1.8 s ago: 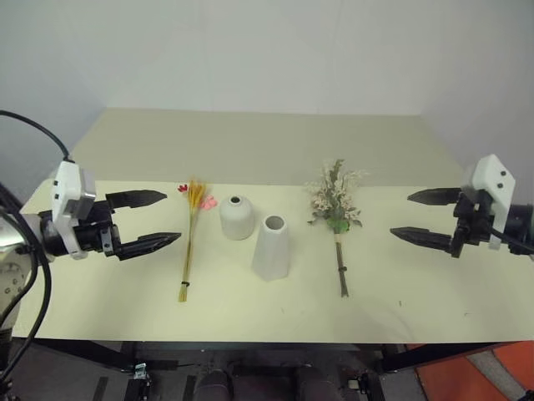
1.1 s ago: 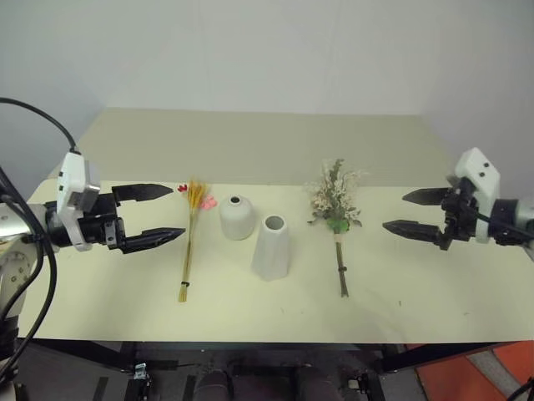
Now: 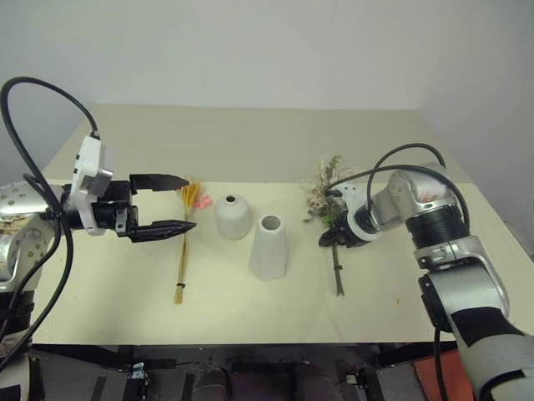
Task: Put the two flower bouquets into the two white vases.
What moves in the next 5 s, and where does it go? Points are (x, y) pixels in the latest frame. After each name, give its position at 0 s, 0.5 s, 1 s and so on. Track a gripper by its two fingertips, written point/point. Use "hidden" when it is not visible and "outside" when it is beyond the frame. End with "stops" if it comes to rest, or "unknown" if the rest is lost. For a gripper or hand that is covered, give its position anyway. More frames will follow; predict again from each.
white and pink leafy bouquet: (330, 212) (353, 123) (375, 34) (312, 60) (296, 79) (285, 90) (280, 95) (274, 100) (269, 111) (266, 138) (261, 154)
left gripper: (189, 183)/(197, 224) (195, 185)/(199, 227) (202, 188)/(201, 229) (201, 185)/(199, 228) (200, 185)/(199, 228) (199, 187)/(198, 229) (199, 189)/(198, 230) (199, 190)/(198, 231) (199, 191)/(198, 231) (199, 191)/(198, 231) (185, 198)/(190, 232)
right gripper: (335, 231)/(320, 244) (339, 154)/(328, 162) (343, 76)/(335, 81) (286, 123)/(279, 126) (274, 147)/(267, 150) (268, 161)/(261, 165) (265, 166)/(258, 170) (263, 170)/(255, 175) (263, 179)/(254, 189) (271, 200)/(256, 225) (307, 203)/(294, 232)

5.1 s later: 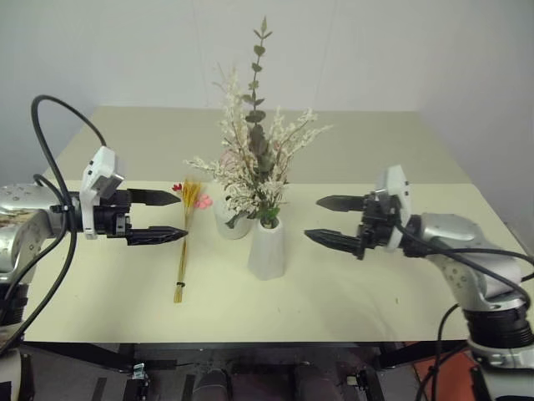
yellow wheat bouquet with pink flowers: (187, 229) (191, 228) (190, 228) (174, 222) (164, 104) (215, 78) (238, 82) (249, 86) (258, 89) (255, 92) (251, 92)
left gripper: (181, 200)/(189, 232) (175, 216)/(196, 233) (180, 220)/(199, 231) (172, 218)/(179, 223) (166, 117)/(173, 118) (216, 90)/(222, 95) (235, 96)/(240, 104) (243, 103)/(249, 110) (250, 109)/(255, 114) (247, 113)/(252, 119) (244, 114)/(249, 119)
right gripper: (315, 202)/(304, 231) (337, 190)/(329, 222) (345, 185)/(338, 219) (348, 187)/(341, 221) (351, 182)/(342, 215) (359, 179)/(346, 212) (364, 180)/(350, 213) stops

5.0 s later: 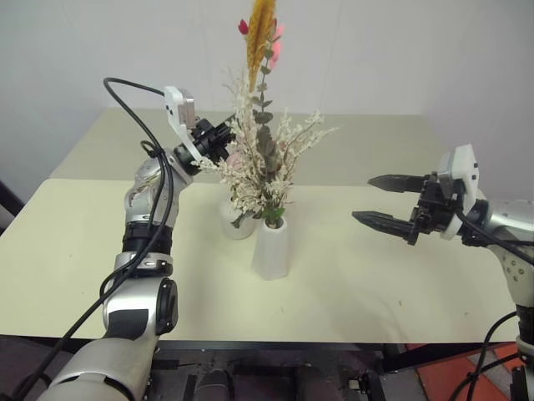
yellow wheat bouquet with pink flowers: (251, 92) (248, 85) (247, 86) (249, 84) (252, 90) (257, 98) (251, 110) (252, 118) (255, 145) stops
left gripper: (244, 114)/(249, 119) (239, 109)/(245, 116) (239, 109)/(245, 116) (241, 108)/(246, 114) (244, 111)/(249, 118) (248, 119)/(253, 125) (243, 126)/(248, 133) (244, 132)/(250, 139) (234, 155)/(249, 173) (160, 183)/(181, 208) (156, 209)/(168, 246)
right gripper: (367, 181)/(351, 213) (365, 176)/(350, 209) (362, 179)/(347, 211) (361, 180)/(346, 211) (361, 180)/(345, 211) (360, 181)/(345, 212) (360, 181)/(345, 212) (360, 179)/(345, 210) (360, 179)/(345, 211) (360, 187)/(345, 217) (375, 196)/(360, 226)

